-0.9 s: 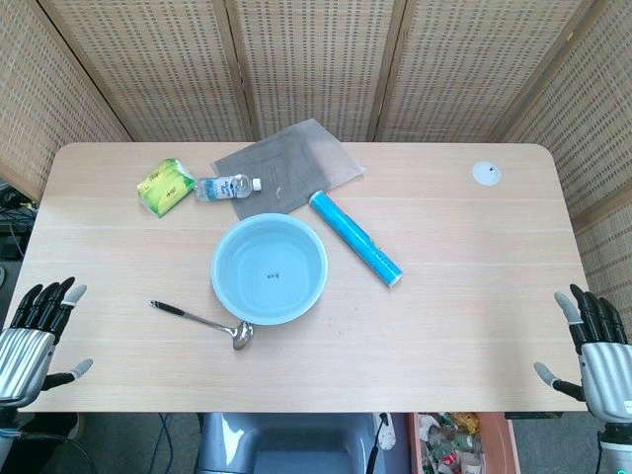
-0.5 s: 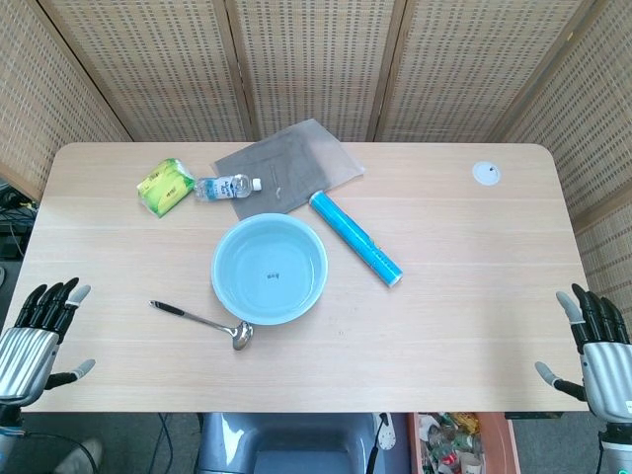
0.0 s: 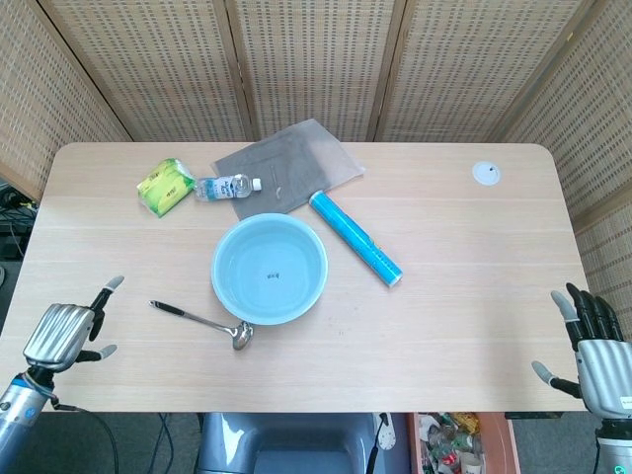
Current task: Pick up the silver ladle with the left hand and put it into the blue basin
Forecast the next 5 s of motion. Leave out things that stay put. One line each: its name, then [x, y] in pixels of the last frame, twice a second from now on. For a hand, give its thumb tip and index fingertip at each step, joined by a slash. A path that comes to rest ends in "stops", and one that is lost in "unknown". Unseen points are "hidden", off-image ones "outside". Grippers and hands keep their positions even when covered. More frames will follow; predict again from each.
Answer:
silver ladle with black handle: [205, 322] [205, 322] [205, 322] [205, 322] [205, 322] [205, 322] [205, 322] [201, 321] [195, 328] [209, 305] [239, 274]
left robot hand: [116, 347]/[122, 277] [142, 331]/[154, 298] [155, 321]/[164, 299] [164, 317]/[171, 302] [171, 318]/[176, 305] [176, 318]/[180, 307] [179, 316]/[182, 309] [169, 313]/[172, 306] [162, 317]/[165, 308] [175, 291]/[178, 283] [206, 258]/[210, 249]

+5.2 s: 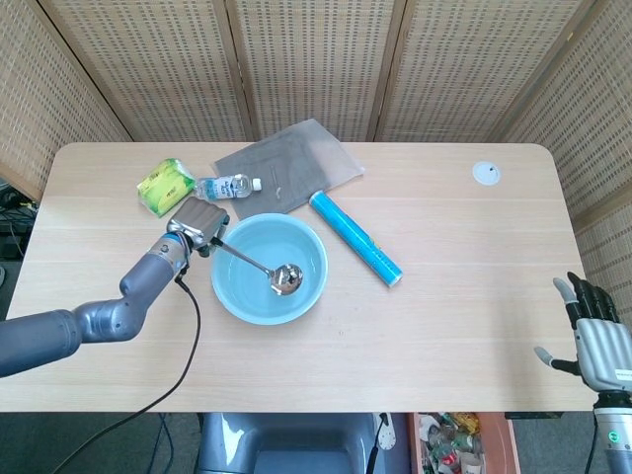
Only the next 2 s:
silver ladle with black handle: [251, 262] [254, 265] [259, 268] [262, 262] [262, 252]
left robot hand: [218, 244]/[222, 236] [226, 248]/[230, 241] [232, 251]/[237, 244] [236, 247]/[241, 240] [232, 240]/[237, 233]

